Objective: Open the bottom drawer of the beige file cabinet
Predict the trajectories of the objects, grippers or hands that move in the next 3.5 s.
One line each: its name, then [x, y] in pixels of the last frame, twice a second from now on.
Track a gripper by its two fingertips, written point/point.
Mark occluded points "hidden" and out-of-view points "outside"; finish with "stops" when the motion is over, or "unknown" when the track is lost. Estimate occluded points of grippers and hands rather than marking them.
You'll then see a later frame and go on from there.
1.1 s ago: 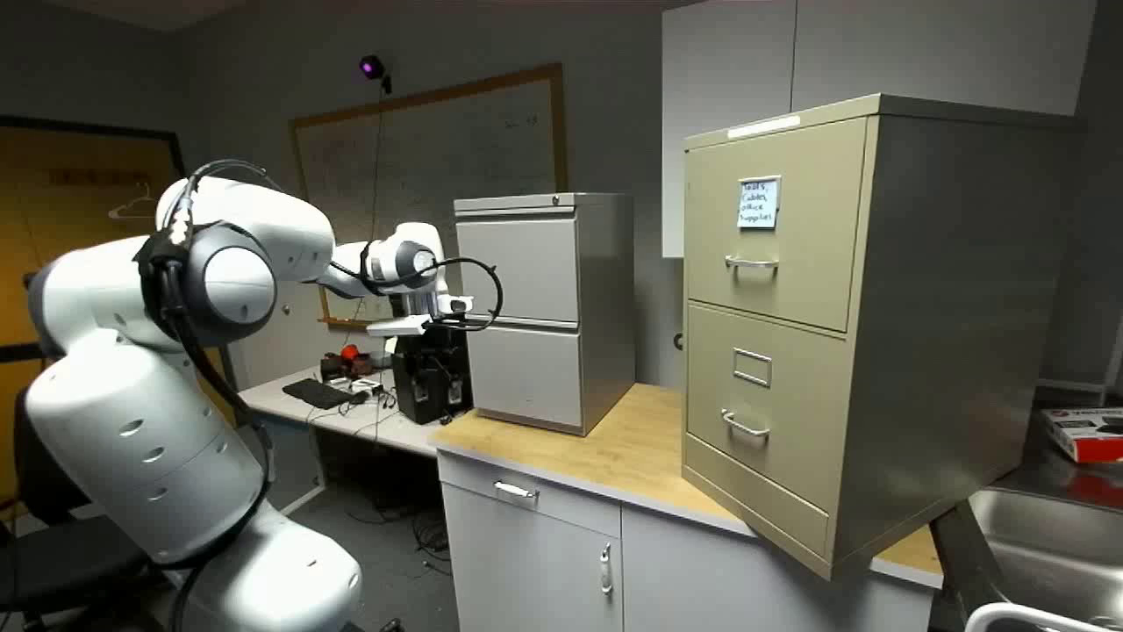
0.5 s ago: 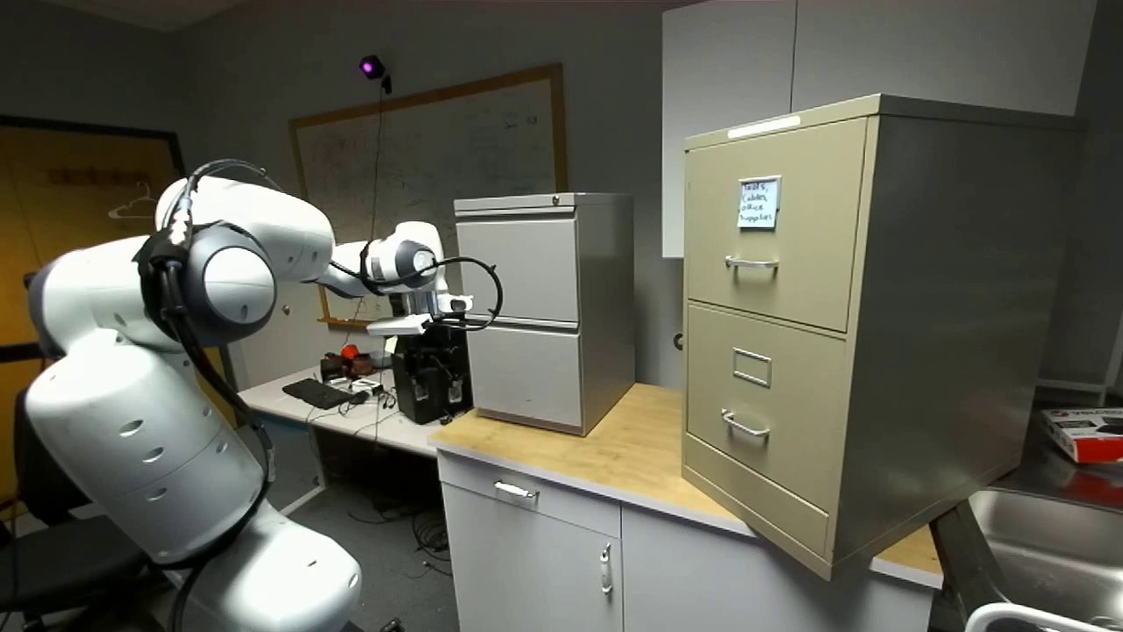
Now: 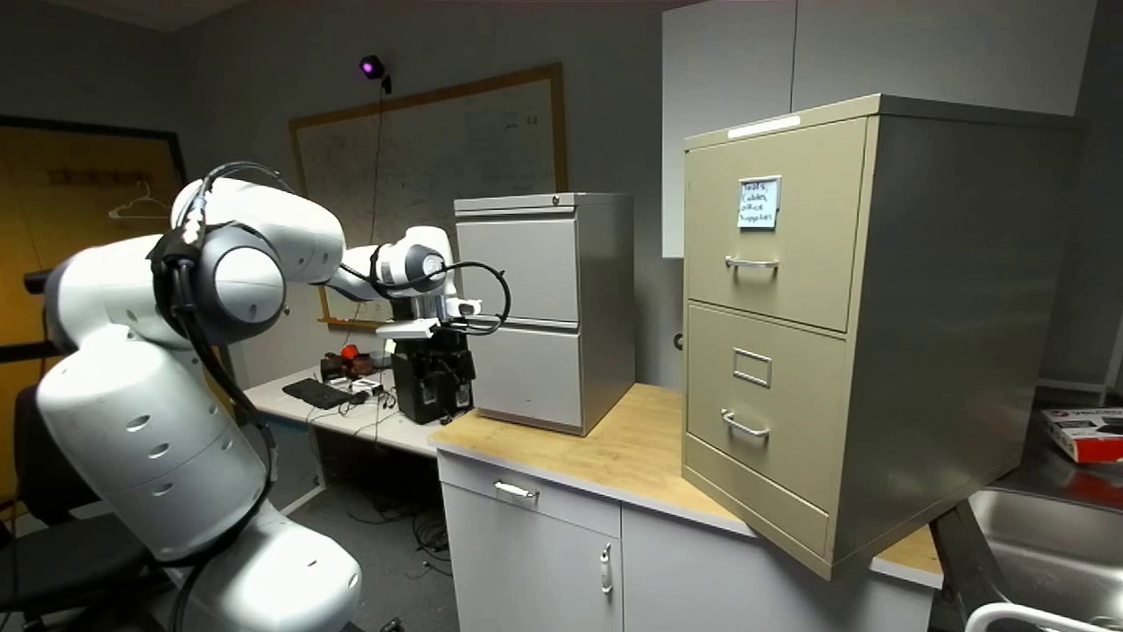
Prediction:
gripper: [463, 399]/[433, 397] [503, 395]/[476, 395] [577, 391]/[550, 400] [650, 378]/[623, 384] [697, 394]/[672, 387] [726, 419]/[709, 399] [738, 433]/[731, 406] [740, 445]/[737, 416]

